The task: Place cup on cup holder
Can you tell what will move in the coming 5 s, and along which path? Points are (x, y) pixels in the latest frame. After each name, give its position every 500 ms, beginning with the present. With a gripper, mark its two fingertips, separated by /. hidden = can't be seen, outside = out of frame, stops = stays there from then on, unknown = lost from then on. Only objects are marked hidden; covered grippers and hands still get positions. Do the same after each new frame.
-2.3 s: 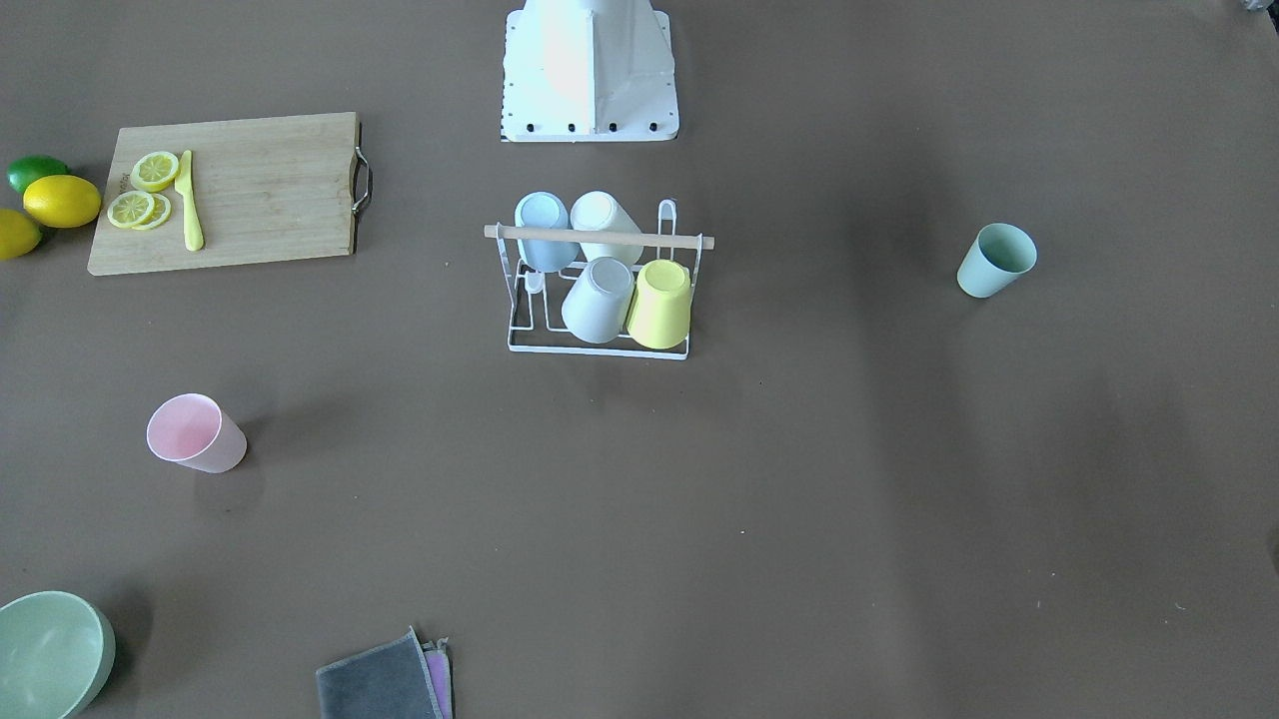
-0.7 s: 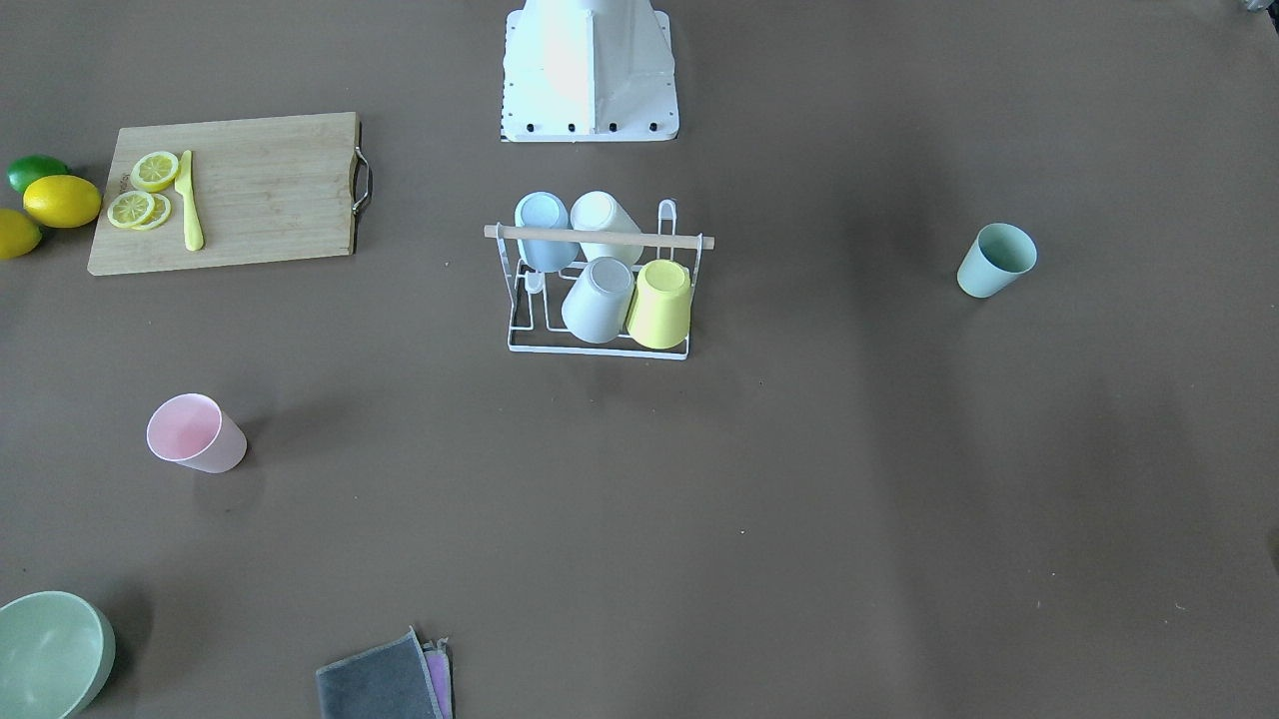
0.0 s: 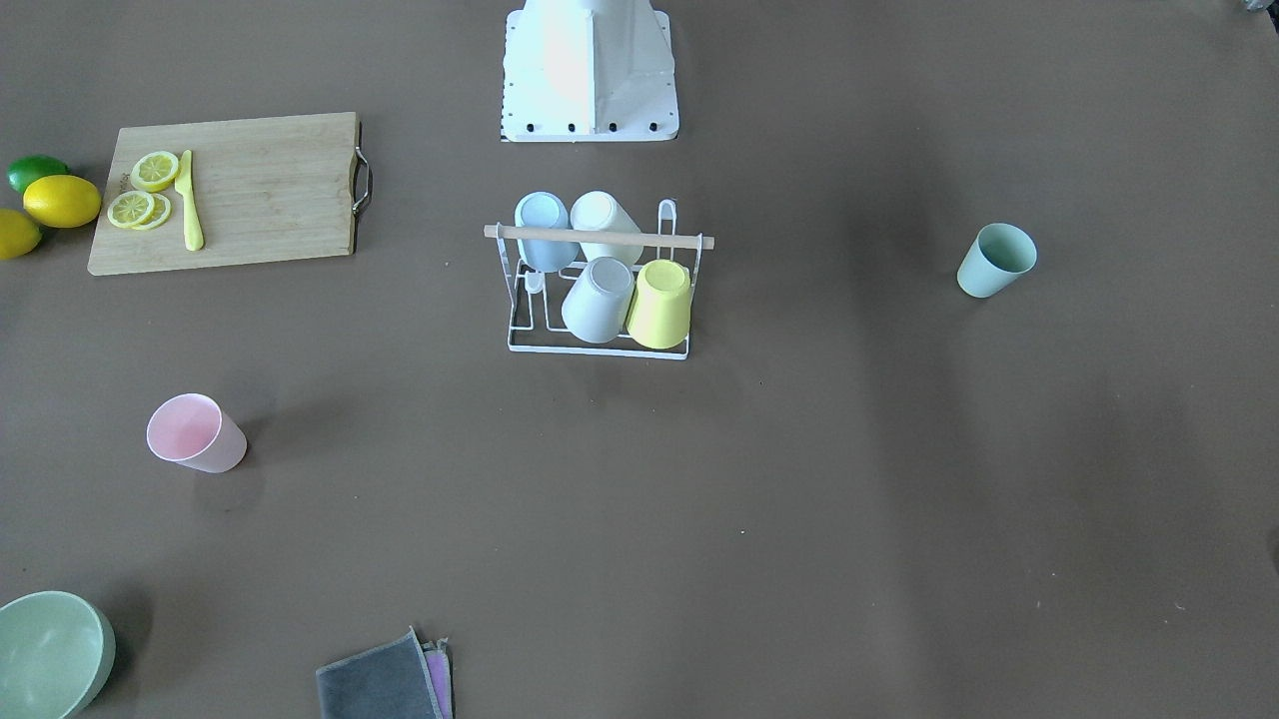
robot's left gripper: outside outside outside outside outside outside outside/(1207, 249) (1205, 268)/(1115, 253) (1152, 295)/(1070, 272) (1066, 306)/(997, 278) (1017, 306)/(952, 278)
robot's right gripper: outside outside outside outside outside outside outside outside (29, 475)/outside (141, 492)/(42, 516) (172, 527)/(78, 558)

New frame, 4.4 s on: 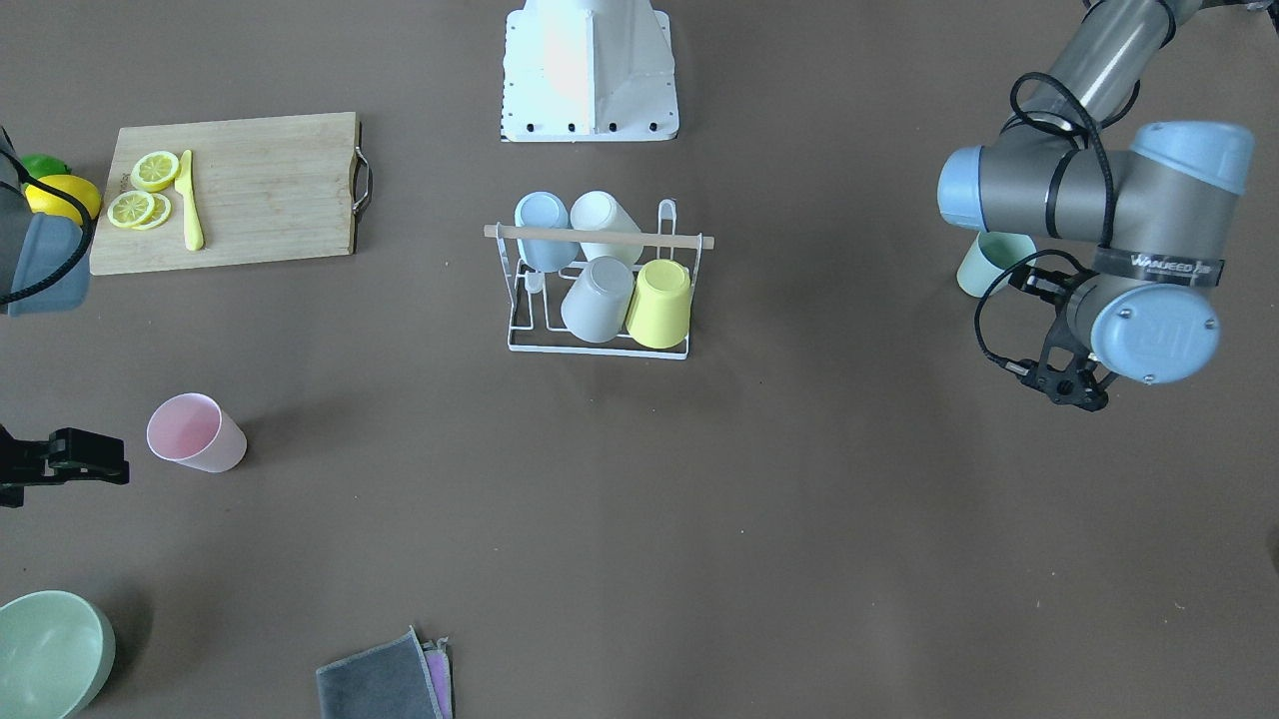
robot's left gripper: (1090, 306)/(1018, 278) (1019, 306)/(954, 278) (1018, 304)/(956, 274) (1021, 293)/(959, 263) (1014, 273)/(954, 244) (1030, 273)/(971, 242) (1038, 274)/(978, 242) (1032, 271)/(977, 241) (1027, 267)/(982, 242) (1050, 281)/(1005, 257) (1080, 309)/(1031, 282)
robot's right gripper: (126, 483)/(25, 506) (167, 524)/(72, 554) (215, 523)/(124, 554) (224, 494)/(137, 524) (222, 468)/(136, 502) (232, 464)/(149, 499) (247, 466)/(165, 502) (242, 468)/(161, 505) (240, 466)/(160, 504) (240, 461)/(161, 499) (246, 454)/(168, 493)

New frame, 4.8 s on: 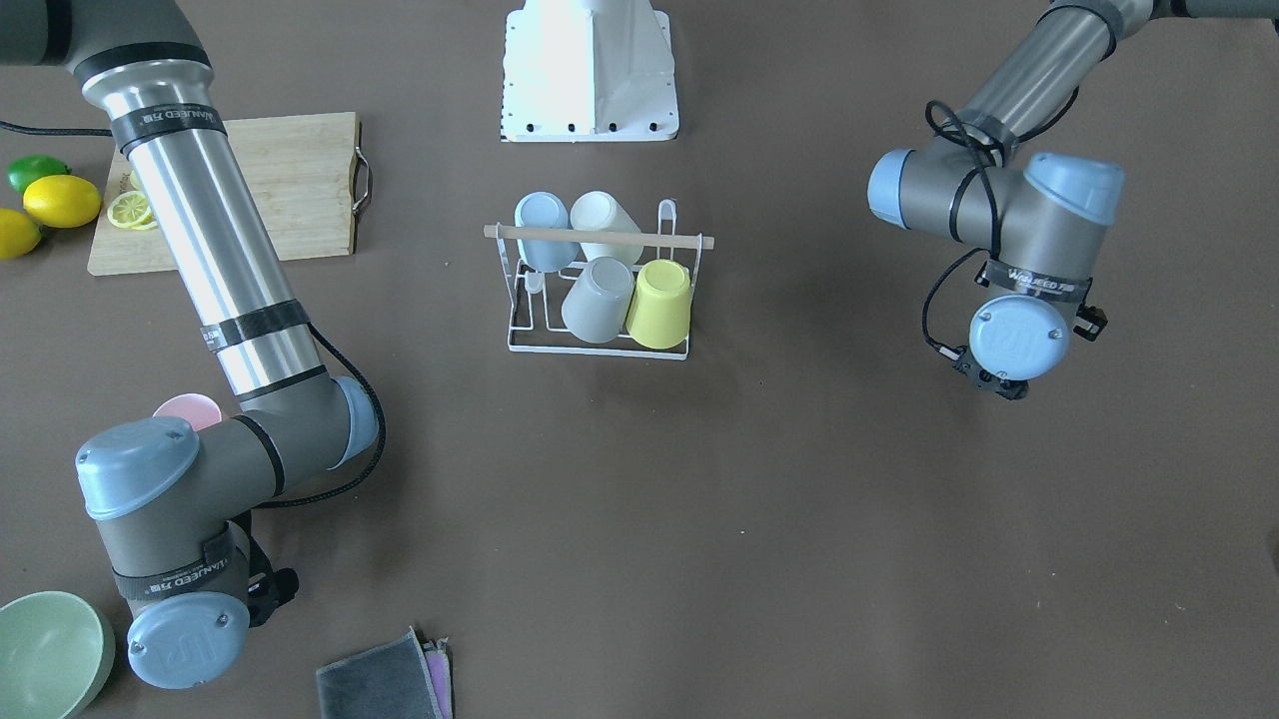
mint green cup: hidden hidden (971, 236) (903, 204) (819, 165) (762, 149) (724, 146) (698, 158) (681, 175) (673, 189) (670, 193)
pink cup: (196, 433) (196, 433) (196, 433) (196, 433) (196, 433) (194, 435) (191, 437) hidden hidden (200, 483) (239, 500)
robot's left gripper: (1070, 300)/(1023, 275) (1089, 307)/(1041, 276) (1014, 271)/(964, 239) (934, 247)/(885, 208) (821, 195)/(775, 156) (763, 151)/(715, 118) (736, 165)/(687, 138) (708, 176)/(659, 148) (703, 196)/(652, 169) (694, 210)/(644, 183) (689, 218)/(640, 189)
robot's right gripper: (244, 457)/(166, 495) (243, 451)/(166, 489) (238, 444)/(161, 483) (235, 436)/(158, 474) (237, 431)/(160, 470) (228, 432)/(173, 460) (230, 434)/(174, 462) (213, 459)/(151, 492) (210, 474)/(146, 513) (243, 482)/(178, 521) (293, 508)/(228, 547)

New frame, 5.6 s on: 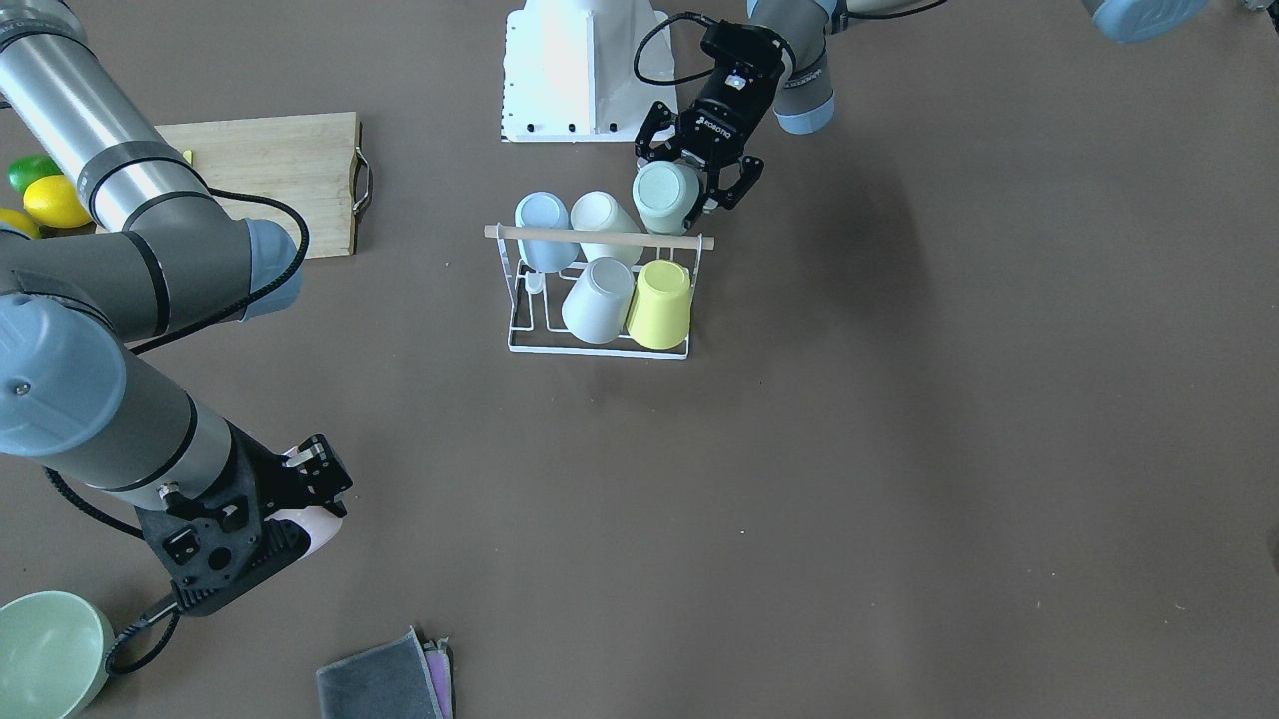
mint green cup: (665, 198) (665, 212) (664, 227) stops
pink cup: (288, 521) (339, 497) (390, 472) (422, 411) (449, 360) (476, 332) (503, 304) (524, 291) (542, 286) (542, 278) (543, 268)
robot's left gripper: (684, 221)/(636, 192) (683, 221)/(635, 192) (692, 219)/(632, 183) (698, 213)/(631, 174) (737, 177)/(668, 134) (787, 191)/(715, 149) (883, 279)/(806, 239) (1035, 340)/(950, 304) (1212, 334)/(1131, 319) outside outside
robot's right gripper: (338, 510)/(276, 550) (397, 493)/(340, 534) (440, 469)/(387, 519) (468, 407)/(423, 464) (488, 330)/(454, 394) (507, 264)/(484, 331) (536, 259)/(516, 322) (560, 275)/(539, 336) (576, 260)/(559, 319) (579, 244)/(565, 303) (576, 241)/(564, 300)

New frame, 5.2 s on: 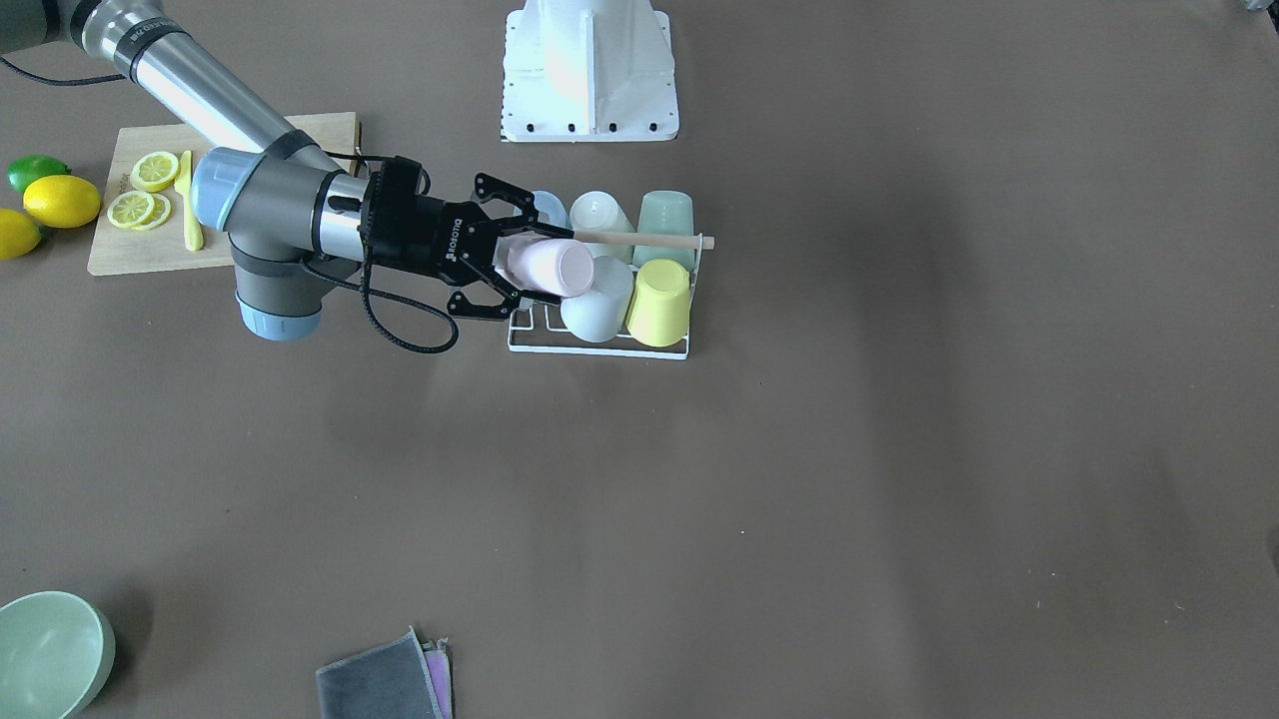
pink cup: (544, 264) (541, 259) (538, 255) (535, 252) (533, 256) (532, 282) stops
robot's right gripper: (574, 236)/(562, 296) (570, 227)/(559, 287) (567, 228)/(557, 287) (565, 226)/(555, 285) (563, 226)/(554, 285) (558, 209)/(545, 291) (549, 206)/(535, 292) (506, 287)/(472, 377) (451, 413)/(381, 496) (358, 464)/(265, 518) (280, 429)/(185, 465)

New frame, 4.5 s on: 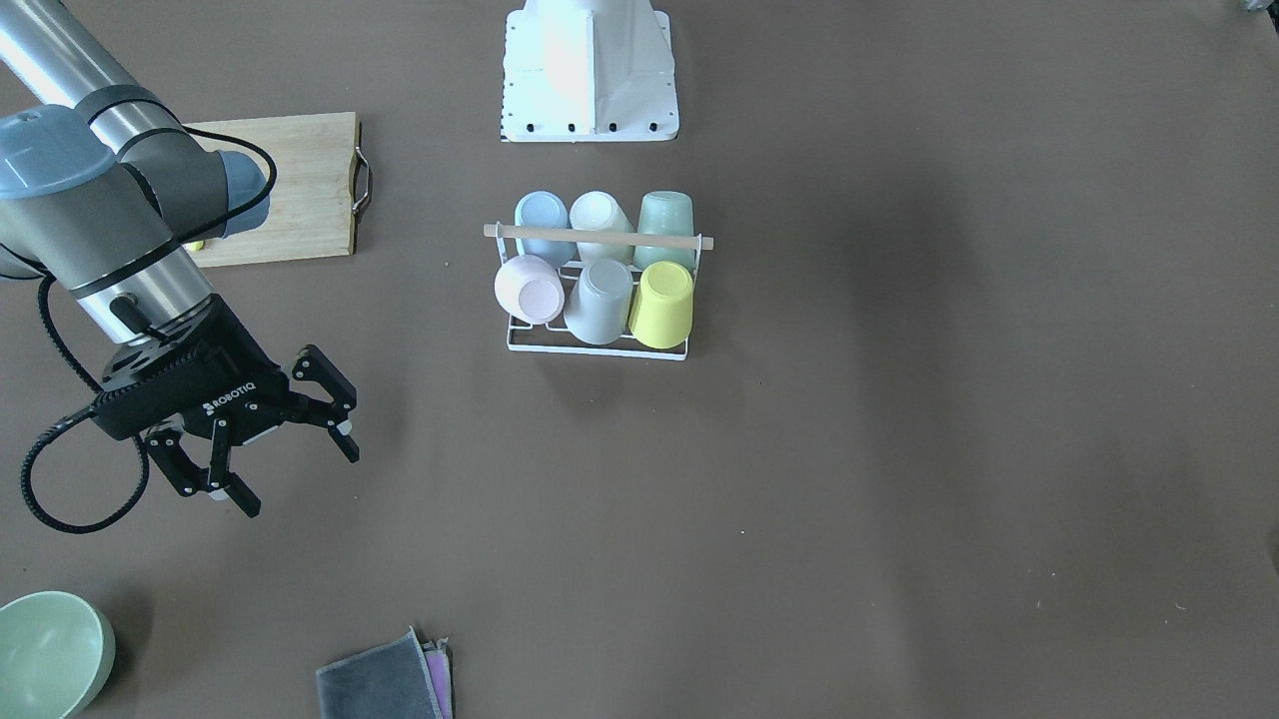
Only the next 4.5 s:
robot's right gripper: (353, 464)/(258, 516) (274, 425)/(180, 459) (165, 344)/(68, 362) (9, 302)/outside outside outside outside stops

